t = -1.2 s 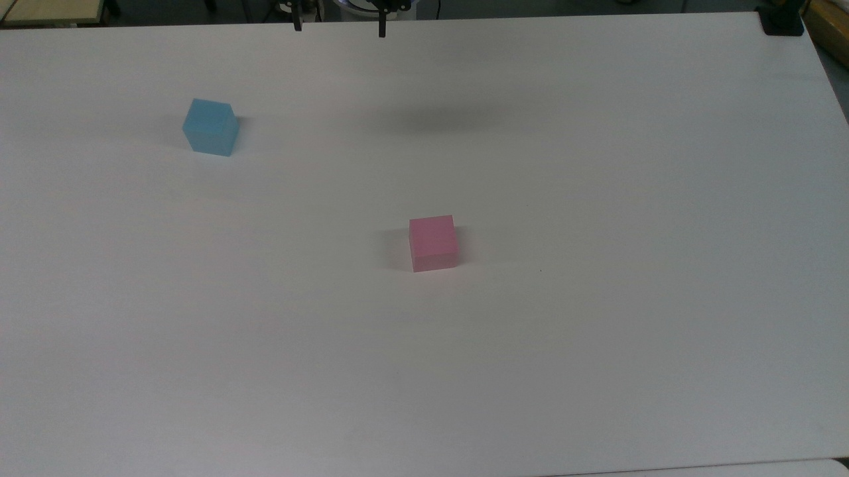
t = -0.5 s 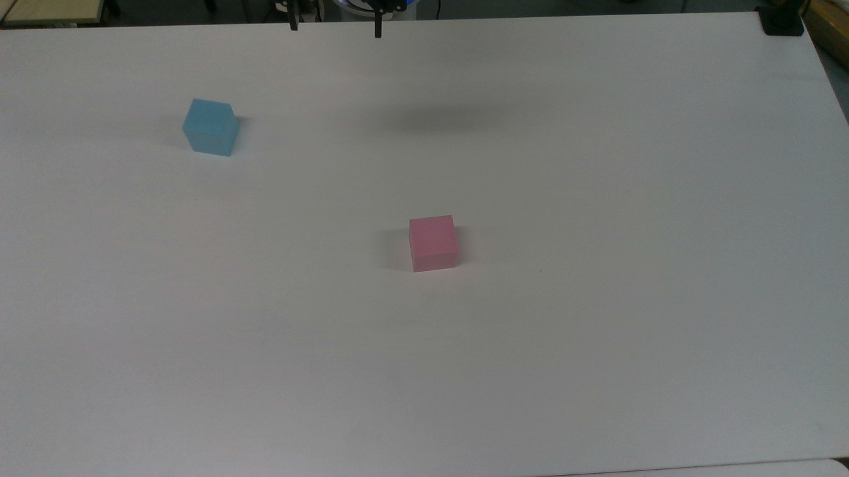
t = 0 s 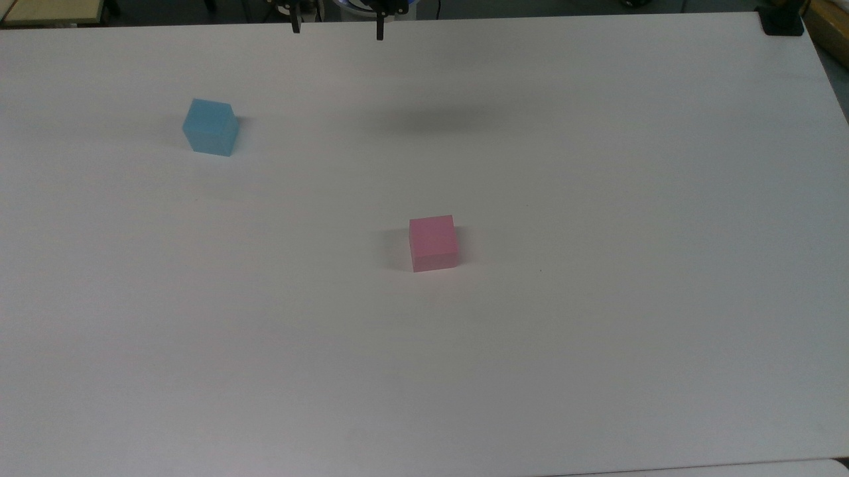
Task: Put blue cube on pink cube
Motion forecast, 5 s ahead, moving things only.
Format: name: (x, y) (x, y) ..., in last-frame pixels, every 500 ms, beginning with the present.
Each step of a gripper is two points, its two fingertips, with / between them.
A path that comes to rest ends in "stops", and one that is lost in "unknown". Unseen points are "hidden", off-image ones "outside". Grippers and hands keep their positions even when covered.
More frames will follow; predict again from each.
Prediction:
blue cube: (211, 127) (211, 127) (211, 127) (211, 127) (211, 127) (211, 127) (211, 127) (207, 127) (193, 104) (170, 34) (191, 7)
gripper: (299, 26)/(374, 31) (288, 23)/(363, 30) outside/(251, 5) outside (158, 51)/(216, 65) (177, 97)/(230, 110) (182, 118)/(233, 131) (192, 131)/(228, 138) (183, 118)/(217, 123) (143, 22)/(185, 27) outside/(208, 1)

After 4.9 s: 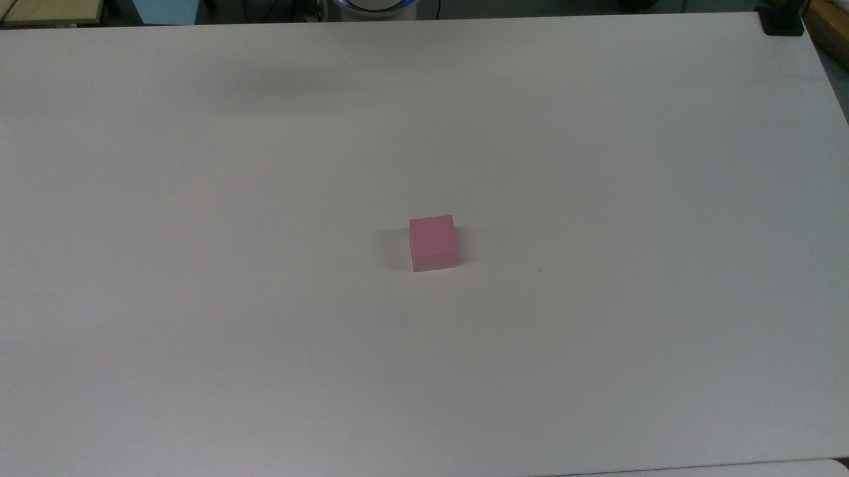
blue cube: (166, 0) (301, 36) (390, 107) (420, 181) (432, 210) (433, 218) (435, 224) stops
gripper: outside (271, 40)/(318, 34) (375, 102)/(419, 96) (398, 184)/(440, 181) (409, 217)/(449, 214) (409, 220)/(449, 218) (414, 228)/(452, 225) (411, 228)/(469, 224) (403, 211)/(468, 208) (356, 96)/(430, 98) (264, 1)/(342, 10)

